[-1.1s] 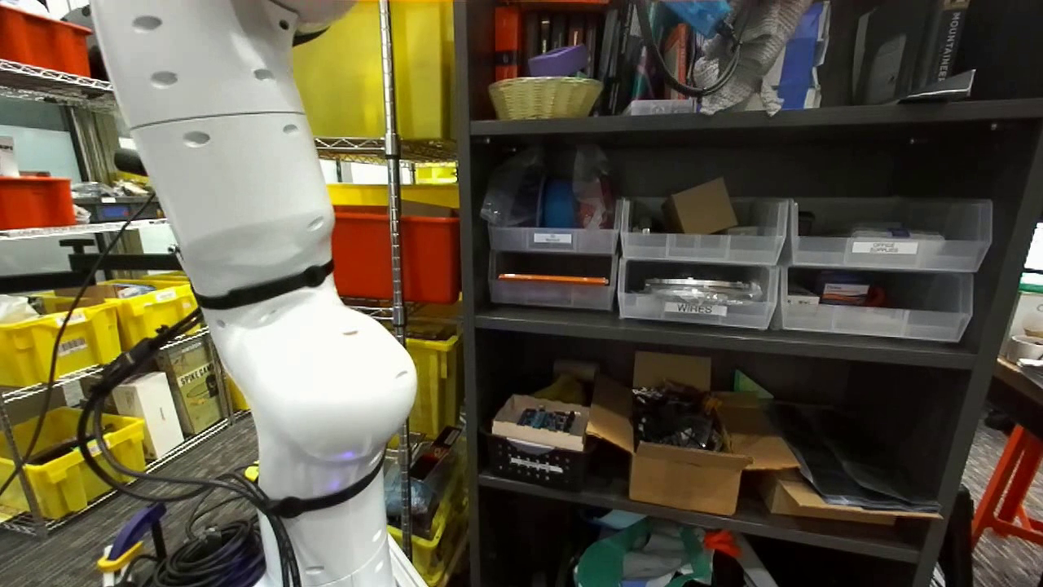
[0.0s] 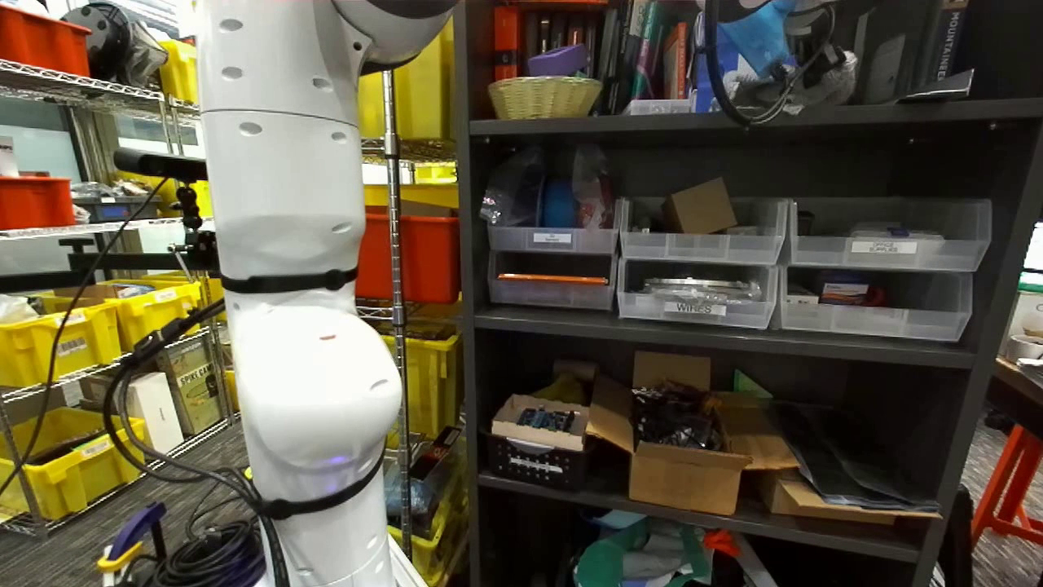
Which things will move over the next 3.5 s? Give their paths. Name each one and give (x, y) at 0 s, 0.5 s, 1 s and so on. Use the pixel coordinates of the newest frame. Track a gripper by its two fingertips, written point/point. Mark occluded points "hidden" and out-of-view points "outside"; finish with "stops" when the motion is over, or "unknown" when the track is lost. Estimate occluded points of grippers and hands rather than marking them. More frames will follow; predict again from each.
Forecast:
grey-white knitted cloth: (795, 82) (783, 85) (771, 88) stops
gripper: (811, 83)/(808, 79) (798, 99)/(793, 93) (810, 110)/(786, 93) (827, 103)/(790, 83) (836, 64)/(797, 44) (843, 50)/(801, 28) (867, 86)/(809, 75) (916, 127)/(831, 134)

